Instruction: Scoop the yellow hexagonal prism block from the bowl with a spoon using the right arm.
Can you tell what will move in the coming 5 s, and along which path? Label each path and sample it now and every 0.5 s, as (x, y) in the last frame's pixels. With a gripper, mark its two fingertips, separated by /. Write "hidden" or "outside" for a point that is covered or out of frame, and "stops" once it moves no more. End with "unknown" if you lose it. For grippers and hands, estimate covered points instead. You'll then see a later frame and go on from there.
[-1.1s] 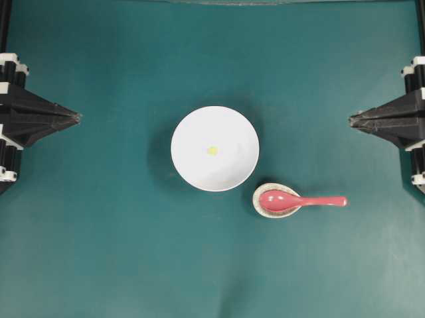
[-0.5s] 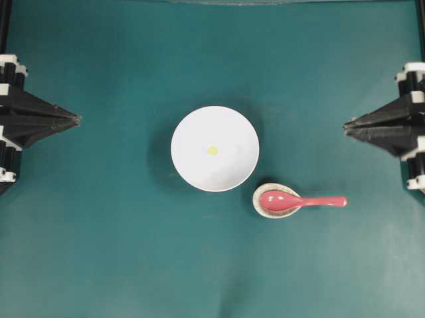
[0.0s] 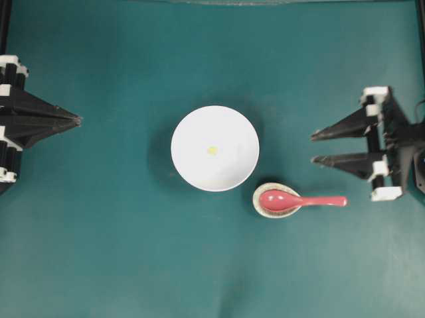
red spoon: (300, 201) (300, 201) (300, 201) (300, 201) (300, 201) (299, 201) (297, 196) (276, 175) (259, 155) (252, 148) (250, 148)
robot's right gripper: (320, 172)/(315, 131) (314, 202)/(308, 165) (313, 217)/(310, 183) (311, 218)/(309, 184) (311, 217)/(310, 184) (309, 212)/(308, 190) (310, 209)/(308, 184) (285, 186)/(285, 162) (276, 156)/(278, 133) (263, 157)/(266, 135) (261, 155)/(265, 134)

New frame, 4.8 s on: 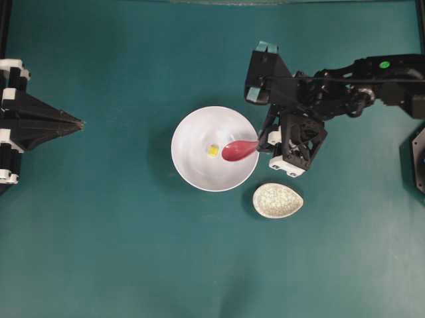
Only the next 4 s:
red spoon: (250, 148) (250, 149) (239, 150) (226, 145) (215, 140) (211, 139) (216, 134) (226, 128) (237, 121)
yellow hexagonal block: (212, 151) (212, 151) (211, 150) (199, 144) (189, 139) (184, 138) (190, 135) (201, 128) (213, 121)
robot's right gripper: (260, 155)/(265, 133) (256, 156)/(261, 135) (245, 157)/(250, 137) (230, 151)/(235, 130) (220, 145)/(226, 125) (216, 143)/(221, 122) (211, 145)/(215, 121) (250, 133)/(252, 104) (257, 132)/(258, 103)

